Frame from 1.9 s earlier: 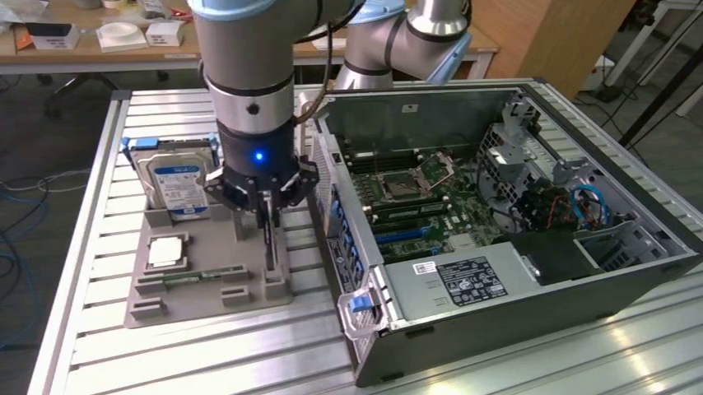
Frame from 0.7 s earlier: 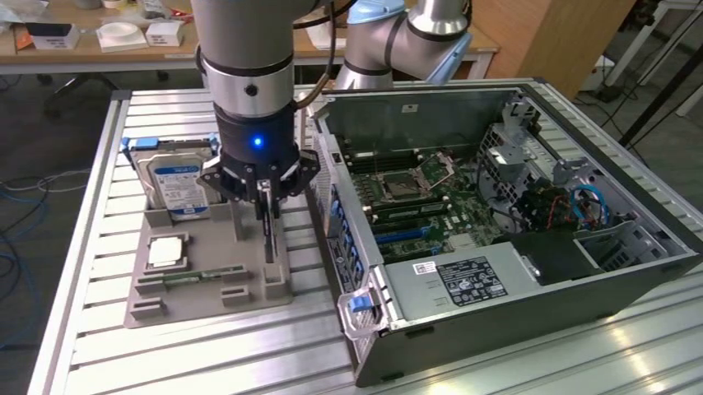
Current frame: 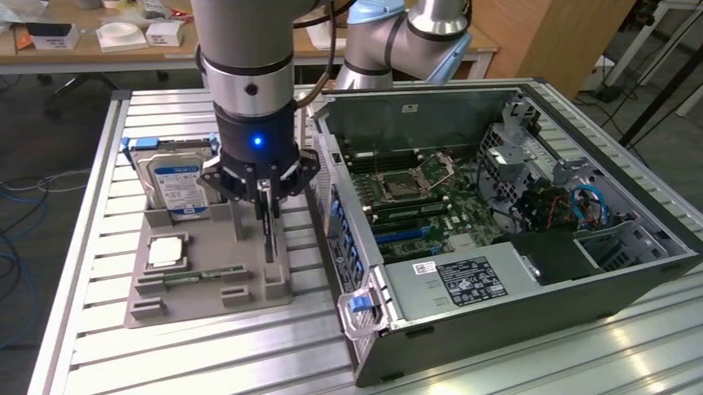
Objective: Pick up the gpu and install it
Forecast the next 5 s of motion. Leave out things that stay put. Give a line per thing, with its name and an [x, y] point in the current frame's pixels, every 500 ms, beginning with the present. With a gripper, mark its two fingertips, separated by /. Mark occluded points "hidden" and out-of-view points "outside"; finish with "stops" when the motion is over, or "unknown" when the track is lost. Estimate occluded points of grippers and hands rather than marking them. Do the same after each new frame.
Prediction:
graphics card: [267, 222] [267, 219] [266, 209] [265, 196] [264, 181] [263, 166] [262, 152] [261, 137] [261, 131] [272, 130] [289, 129]
gripper: [274, 215]/[262, 216] [274, 213]/[262, 214] [274, 204]/[261, 206] [273, 192]/[259, 193] [272, 179]/[258, 180] [271, 165]/[257, 166] [270, 149]/[255, 150] [269, 133]/[253, 133] [269, 128]/[253, 129] [278, 127]/[262, 128] [297, 126]/[281, 126]

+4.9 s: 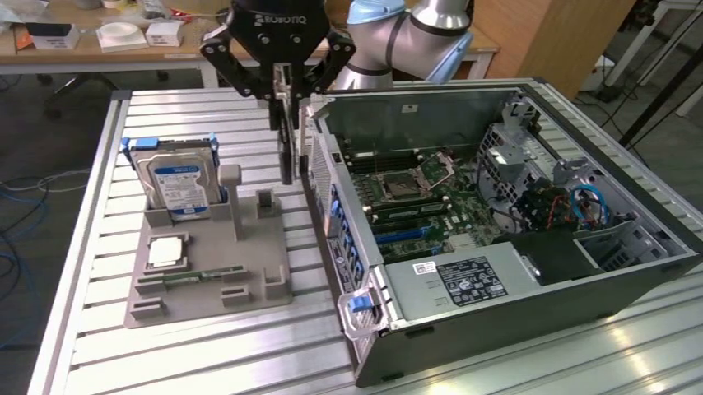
graphics card: [286, 129] [302, 128] [317, 127] [330, 126] [342, 125] [353, 124] [365, 123] [378, 123] [392, 122] [406, 121] [420, 121]
gripper: [293, 126]/[278, 127] [310, 125]/[295, 125] [322, 124]/[307, 124] [334, 123]/[319, 123] [345, 122]/[331, 123] [356, 121]/[342, 122] [367, 120]/[353, 121] [380, 119]/[367, 120] [394, 118]/[381, 119] [409, 117]/[396, 117] [423, 115]/[410, 116]

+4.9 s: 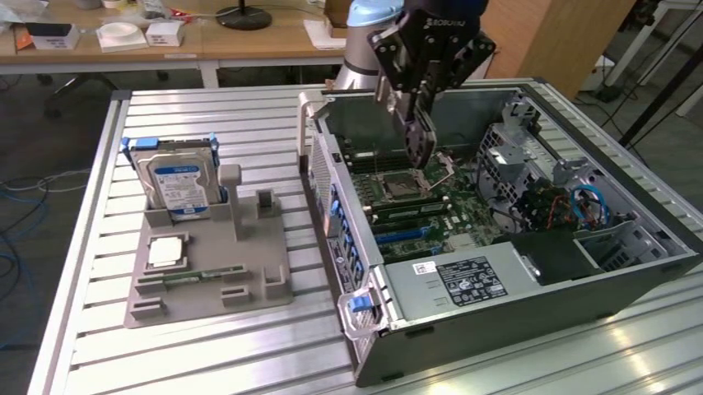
graphics card: [417, 121] [430, 120] [443, 119] [456, 119] [466, 118] stops
gripper: [420, 116]/[407, 117] [434, 114]/[422, 115] [447, 113]/[435, 114] [460, 112]/[449, 113] [475, 111]/[463, 112] stops

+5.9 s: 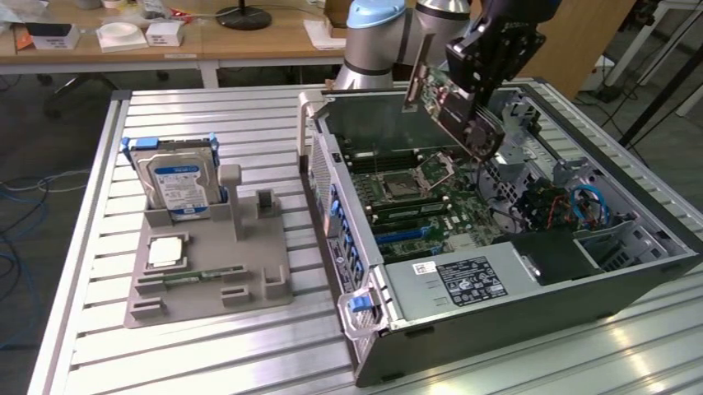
graphics card: [460, 115] [458, 115] [455, 114] [453, 113] [450, 113] [448, 113] [446, 113] stops

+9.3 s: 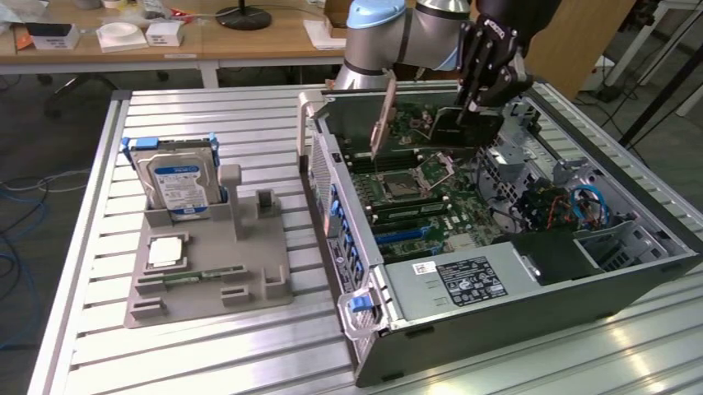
graphics card: [438, 125] [437, 128] [437, 130] [436, 132] [436, 134] [435, 136] [435, 138] [436, 141] [437, 145] stops
gripper: [459, 115]/[464, 123] [458, 119]/[462, 127] [457, 121]/[461, 129] [457, 122]/[461, 130] [457, 122]/[461, 130] [457, 122]/[461, 130] [456, 126]/[460, 134] [453, 132]/[458, 140] stops

